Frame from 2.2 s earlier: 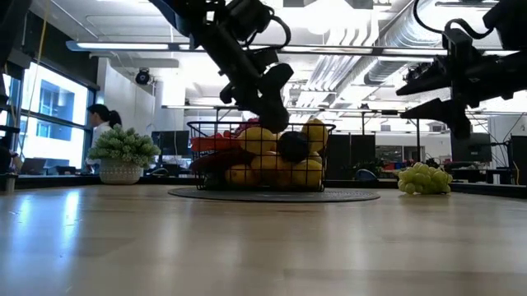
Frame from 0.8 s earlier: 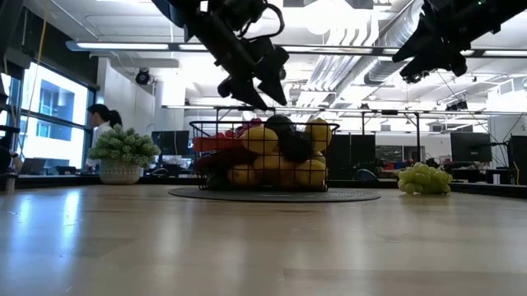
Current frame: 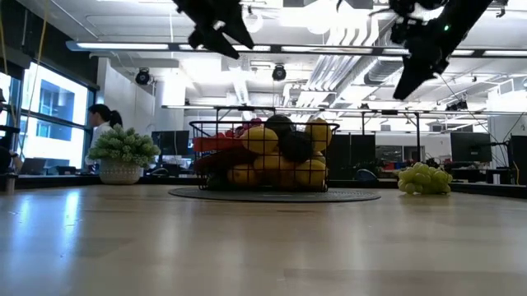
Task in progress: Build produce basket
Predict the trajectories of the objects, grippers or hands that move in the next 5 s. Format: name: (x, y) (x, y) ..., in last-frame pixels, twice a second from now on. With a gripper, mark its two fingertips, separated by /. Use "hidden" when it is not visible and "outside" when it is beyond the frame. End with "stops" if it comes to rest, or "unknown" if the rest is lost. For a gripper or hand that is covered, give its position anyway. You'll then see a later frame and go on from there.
green grape bunch: (424, 179) (424, 179) (426, 180) (431, 181) (447, 174) (434, 138) (388, 93) (349, 61) (312, 31) (283, 9) (267, 0)
robot's left gripper: (240, 57)/(255, 49) (227, 42)/(240, 33) (224, 48)/(234, 39) (221, 51)/(231, 43) (221, 50)/(230, 44) (219, 51)/(229, 46) (218, 51)/(228, 47) (226, 48)/(232, 39) (245, 22)/(254, 4) outside outside
robot's right gripper: (394, 96)/(398, 97) (409, 135)/(402, 131) (425, 168)/(410, 163) (428, 191)/(415, 185) (437, 183)/(436, 182) (421, 146)/(421, 146) (378, 96)/(378, 96) (327, 62)/(327, 62) (295, 25)/(295, 25) outside outside

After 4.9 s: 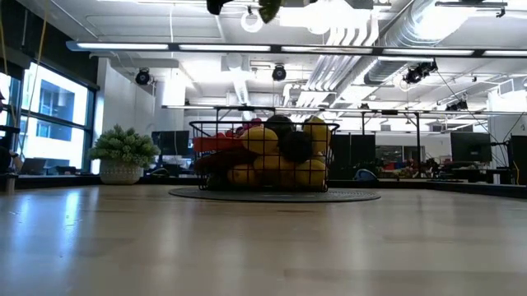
green grape bunch: (270, 0) (254, 0) (245, 0) (242, 12) (239, 24) (229, 53) (222, 83) (222, 108) (223, 116) stops
robot's left gripper: outside outside outside outside (250, 34)/(251, 31) (226, 64)/(229, 61) (222, 94)/(226, 92) (220, 121)/(225, 119) (218, 129)/(228, 124) (216, 125)/(228, 117) (221, 119)/(232, 111)
robot's right gripper: outside outside outside outside outside outside outside outside outside/(286, 1) stops

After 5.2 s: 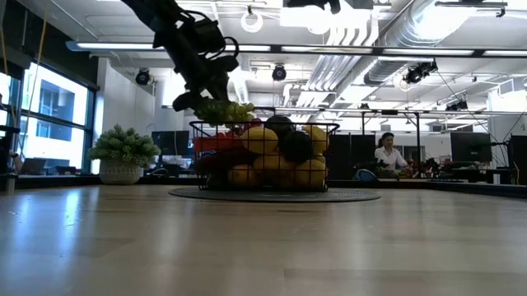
robot's left gripper: (218, 121)/(229, 113) (220, 116)/(232, 107) (213, 78)/(224, 67) (189, 36)/(198, 25) (172, 65)/(179, 53) (153, 76)/(158, 63) (139, 78)/(141, 64) (146, 93)/(147, 78) stops
robot's right gripper: outside/(288, 4) outside/(290, 10) outside outside (350, 13)/(355, 25) (360, 10)/(363, 27) (373, 19)/(374, 38) (386, 33)/(386, 51) (388, 73)/(386, 91) (404, 72)/(395, 92) (412, 70)/(401, 92)

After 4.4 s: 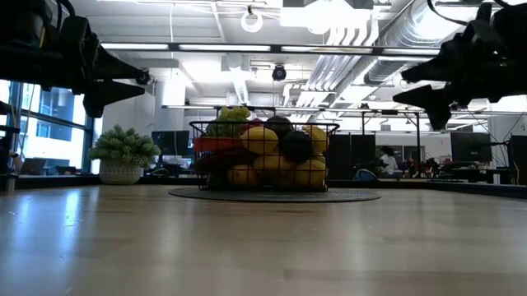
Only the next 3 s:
robot's right gripper: (399, 78)/(393, 98) (412, 65)/(400, 87) (412, 74)/(401, 96) stops

